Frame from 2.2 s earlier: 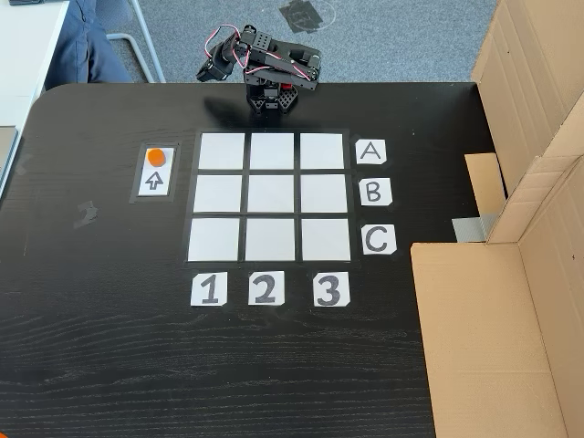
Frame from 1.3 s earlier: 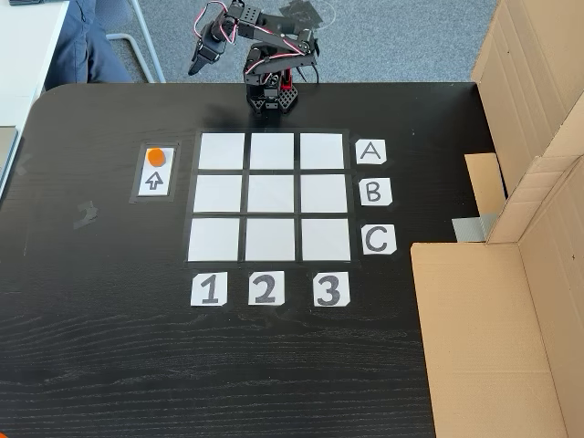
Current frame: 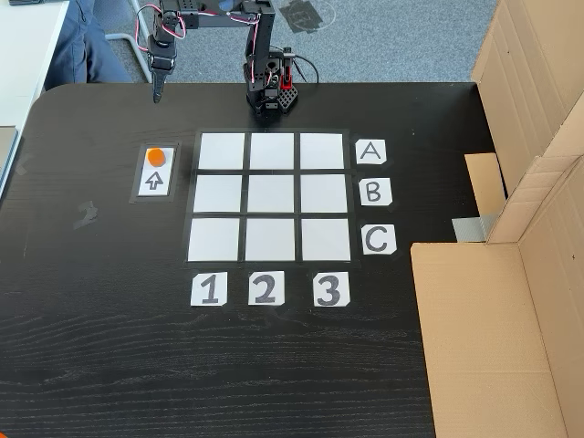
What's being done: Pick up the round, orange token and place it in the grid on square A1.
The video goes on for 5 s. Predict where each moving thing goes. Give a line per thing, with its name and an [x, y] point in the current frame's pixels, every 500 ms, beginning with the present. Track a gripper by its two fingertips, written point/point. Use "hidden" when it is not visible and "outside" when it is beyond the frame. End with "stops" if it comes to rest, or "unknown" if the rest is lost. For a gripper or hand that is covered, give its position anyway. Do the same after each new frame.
round orange token: [156, 157] [156, 157] [156, 157] [156, 157] [156, 157] [156, 157] [156, 156] [155, 151] [153, 127] [158, 107] [192, 109]
gripper: [155, 85]/[155, 102] [156, 111]/[158, 130] [154, 133]/[155, 153] [154, 143]/[155, 163] [153, 148]/[155, 168] [156, 153]/[159, 172] [157, 155]/[158, 166] [155, 151]/[157, 161] [137, 127]/[138, 136] [155, 106]/[158, 115] [193, 108]/[197, 117]

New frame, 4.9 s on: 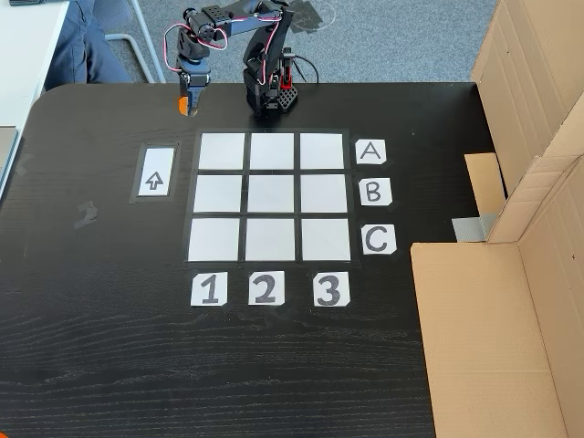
round orange token: [187, 106] [214, 120] [213, 135] [218, 142] stops
gripper: [185, 106]/[190, 115] [211, 119]/[217, 128] [209, 135]/[215, 143] [216, 143]/[223, 151] [219, 145]/[226, 152] [217, 146]/[224, 154] [215, 145]/[226, 158] [203, 144]/[219, 164] [161, 122]/[172, 144] [153, 78]/[155, 101] [176, 53]/[172, 68]

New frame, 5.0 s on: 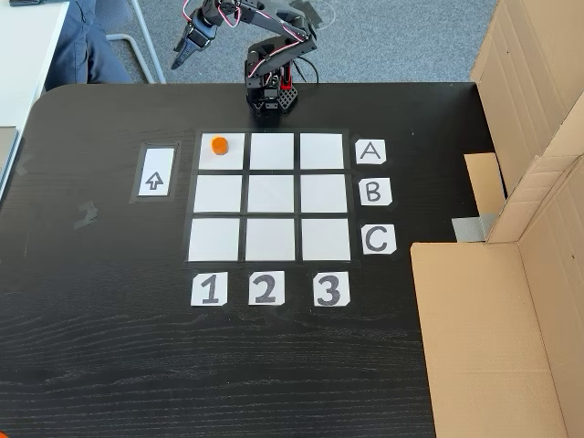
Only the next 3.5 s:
gripper: [176, 53]/[172, 68] [197, 64]/[192, 73] [201, 76]/[199, 79] stops

